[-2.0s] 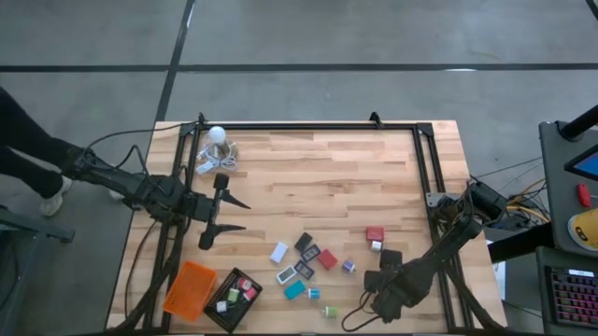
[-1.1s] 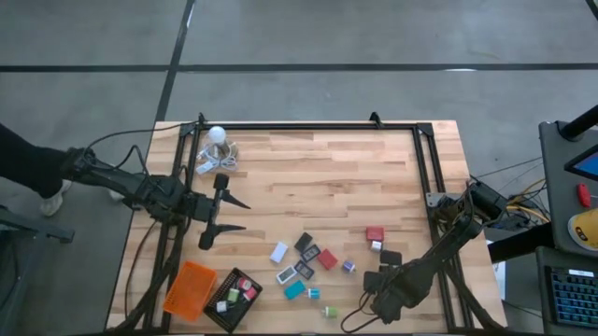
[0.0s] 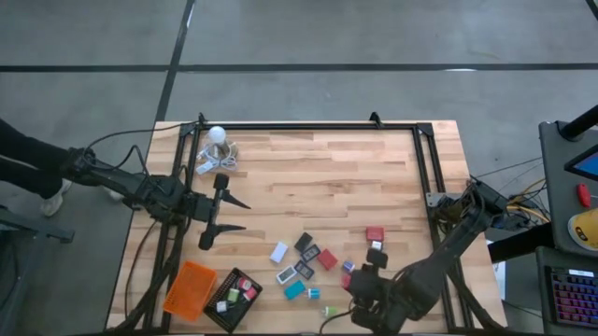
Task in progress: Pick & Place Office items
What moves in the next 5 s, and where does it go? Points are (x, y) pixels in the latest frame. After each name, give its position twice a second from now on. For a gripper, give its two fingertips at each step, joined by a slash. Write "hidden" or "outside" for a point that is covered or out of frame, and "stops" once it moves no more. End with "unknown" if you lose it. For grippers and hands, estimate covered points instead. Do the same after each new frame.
red charger plug: (348, 281) (318, 273) (281, 280) (259, 268) (249, 271) (240, 278) (237, 280) (239, 280) (236, 280) (239, 281) (243, 283)
robot's left gripper: (251, 210)/(247, 228) (251, 209)/(247, 228) (251, 210)/(247, 228) (251, 211)/(247, 229) (252, 211)/(247, 229) (253, 213)/(249, 230) (254, 213)/(249, 231) (254, 213)/(249, 231) (251, 221)/(245, 238) (239, 231)/(235, 245) (241, 232)/(238, 246)
robot's right gripper: (346, 288)/(349, 277) (315, 279)/(319, 267) (279, 286)/(279, 274) (255, 275)/(254, 264) (250, 277)/(247, 266) (240, 286)/(236, 276) (239, 288)/(235, 278) (242, 288)/(239, 279) (238, 288)/(234, 278) (240, 288)/(236, 278) (246, 292)/(243, 284)

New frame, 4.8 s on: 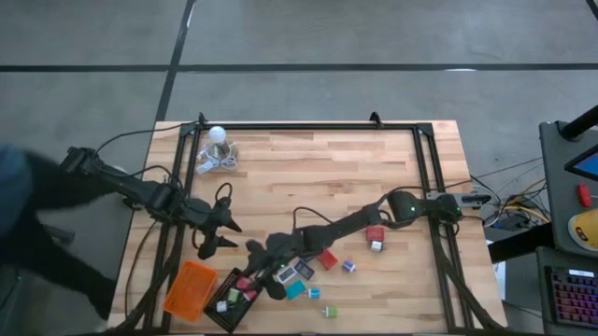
robot's left gripper: (241, 232)/(237, 246) (241, 232)/(238, 246) (241, 232)/(238, 246) (241, 232)/(238, 246) (241, 232)/(238, 246) (242, 232)/(238, 246) (246, 230)/(242, 244) (254, 228)/(247, 244) stops
robot's right gripper: (244, 291)/(240, 282) (246, 289)/(243, 280) (246, 289)/(243, 281) (245, 290)/(242, 277) (246, 293)/(241, 280) (280, 286)/(277, 275) (305, 272)/(309, 259) (315, 291)/(321, 277) (342, 269)/(351, 258) (346, 276)/(353, 265) (343, 273)/(350, 261)

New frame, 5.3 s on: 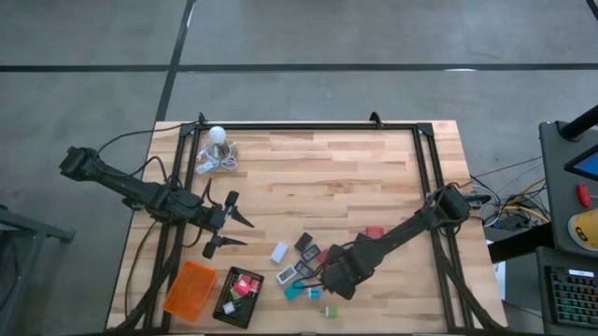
purple charger plug: hidden hidden hidden hidden hidden (298, 272) (279, 264) (256, 279) (252, 284) (249, 282) (247, 282)
robot's right gripper: (349, 273)/(355, 261) (343, 278)/(349, 267) (341, 278)/(346, 268) (341, 276)/(345, 269) (339, 274)/(342, 267) (295, 279)/(296, 268) (279, 267)/(280, 257) (254, 286)/(252, 276) (250, 291)/(247, 282) stops

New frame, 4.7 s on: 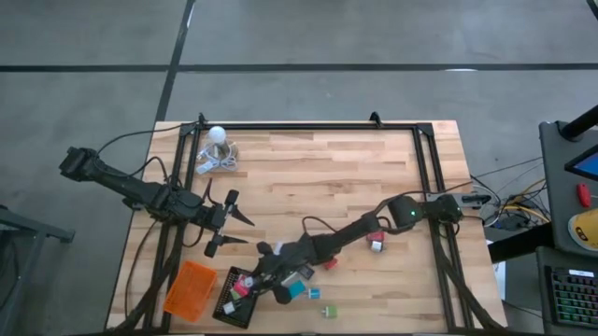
robot's left gripper: (254, 226)/(248, 242) (254, 226)/(248, 242) (254, 226)/(248, 242) (254, 226)/(248, 242) (254, 226)/(248, 243) (253, 227)/(247, 243) (254, 228)/(248, 244) (265, 234)/(259, 250) (289, 245)/(283, 261) (308, 260)/(304, 276) (311, 273)/(306, 289)
robot's right gripper: (250, 289)/(247, 280) (249, 290)/(246, 281) (249, 292)/(245, 279) (248, 292)/(244, 278) (260, 287)/(257, 274) (271, 279)/(269, 265) (280, 275)/(278, 261) (310, 251)/(309, 238) (328, 241)/(328, 229) (342, 229)/(343, 217) (347, 224)/(349, 213)

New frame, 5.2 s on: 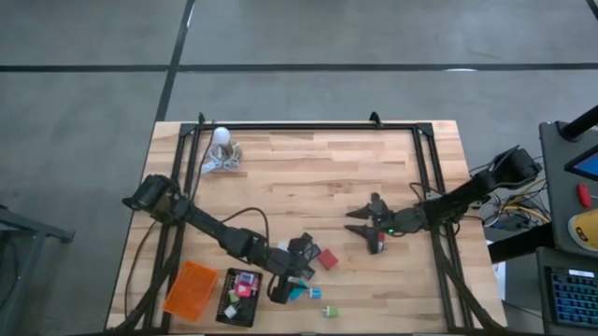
blue charger plug: (314, 293) (314, 293) (314, 293) (314, 293) (314, 293) (314, 293) (314, 293) (314, 293) (315, 292) (300, 281) (269, 277)
robot's left gripper: (312, 274)/(308, 289) (312, 273)/(307, 289) (312, 280)/(307, 295) (316, 282)/(312, 297) (319, 291)/(316, 308) (320, 283)/(318, 300) (317, 286)/(316, 302) (317, 287)/(316, 299) (317, 288)/(316, 297) (312, 282)/(311, 292) (267, 267)/(268, 276)

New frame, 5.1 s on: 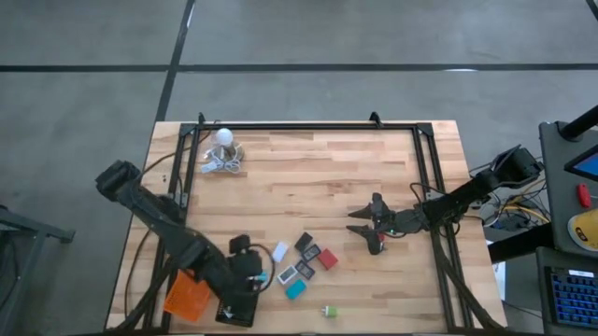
blue charger plug: (261, 277) (237, 301) (236, 304) (235, 305) (236, 305) (236, 304) (237, 302) (243, 302) stops
robot's left gripper: (262, 271)/(262, 281) (239, 297)/(239, 307) (238, 304)/(237, 313) (237, 302)/(236, 311) (237, 302)/(236, 312) (238, 301)/(237, 311) (238, 299)/(238, 309) (239, 300)/(239, 312) (235, 303)/(235, 316) (254, 266)/(254, 281) (265, 245)/(265, 261)

